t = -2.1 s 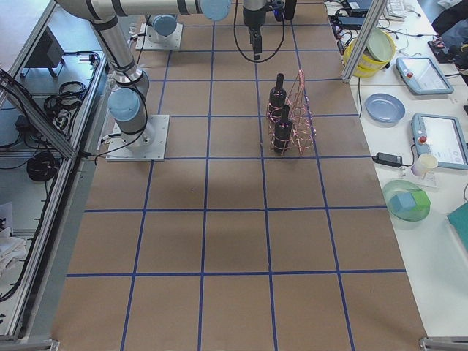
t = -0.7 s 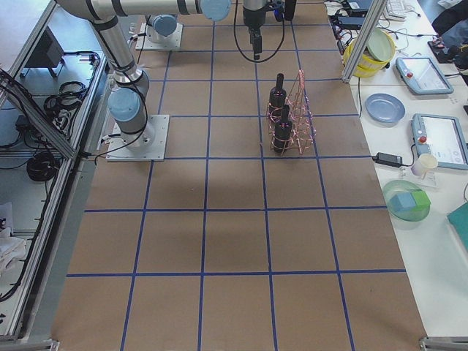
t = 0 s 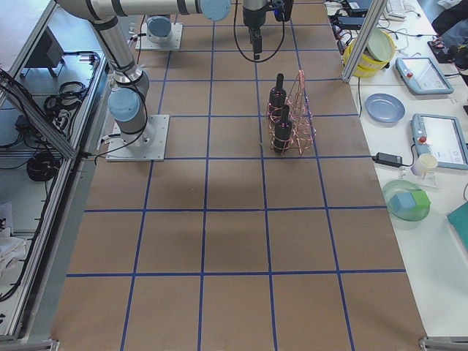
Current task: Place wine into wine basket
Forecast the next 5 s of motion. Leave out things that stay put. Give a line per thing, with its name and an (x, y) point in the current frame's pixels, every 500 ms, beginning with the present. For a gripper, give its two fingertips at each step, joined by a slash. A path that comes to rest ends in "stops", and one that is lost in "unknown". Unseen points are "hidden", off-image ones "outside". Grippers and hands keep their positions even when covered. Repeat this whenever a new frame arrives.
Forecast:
dark wine bottle: (288, 5) (278, 18) (269, 32) (263, 39) (260, 45) (257, 49) stops
robot's left gripper: outside outside (271, 6)/(271, 9) (264, 20)/(264, 23) (262, 25)/(262, 29) (261, 28)/(261, 31) stops

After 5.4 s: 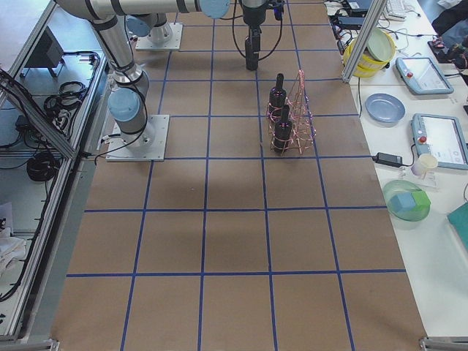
robot's left gripper: (258, 27)/(259, 35) (255, 16)/(258, 27) outside outside outside outside stops
robot's right gripper: (255, 43)/(257, 57) (257, 35)/(257, 49) (260, 29)/(258, 42) (264, 23)/(261, 36) (267, 19)/(262, 31) (265, 19)/(260, 29) (262, 20)/(258, 31) (257, 25)/(254, 34) (255, 28)/(253, 35) (255, 29)/(253, 33) (256, 26)/(255, 30)

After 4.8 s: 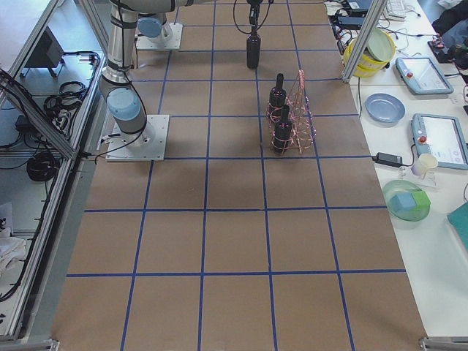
dark wine bottle: (253, 48) (253, 53) (254, 59) (256, 65) (266, 72) (277, 78) (284, 86) (285, 93) (285, 95) (285, 98) (285, 100)
robot's right gripper: (255, 28)/(254, 32) (258, 24)/(257, 28) (259, 28)/(258, 33) (260, 39)/(260, 44) (271, 46)/(273, 51) (283, 50)/(284, 55) (287, 58)/(289, 63) (288, 68)/(290, 73) (290, 71)/(292, 76) stops

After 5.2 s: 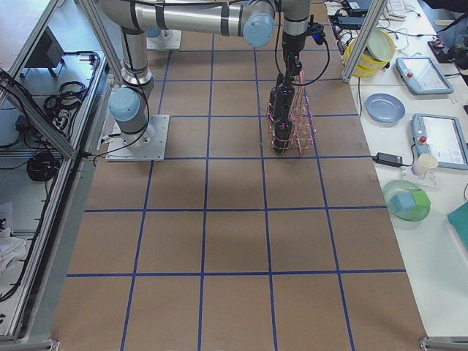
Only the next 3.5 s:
dark wine bottle: (284, 101) (283, 107) (282, 113) (281, 115) stops
robot's right gripper: (288, 76)/(291, 81) (286, 83)/(288, 88) (286, 91)/(288, 96) (284, 91)/(288, 99) (279, 69)/(287, 83) (257, 43)/(261, 57) (245, 33)/(247, 46) (247, 30)/(249, 43)

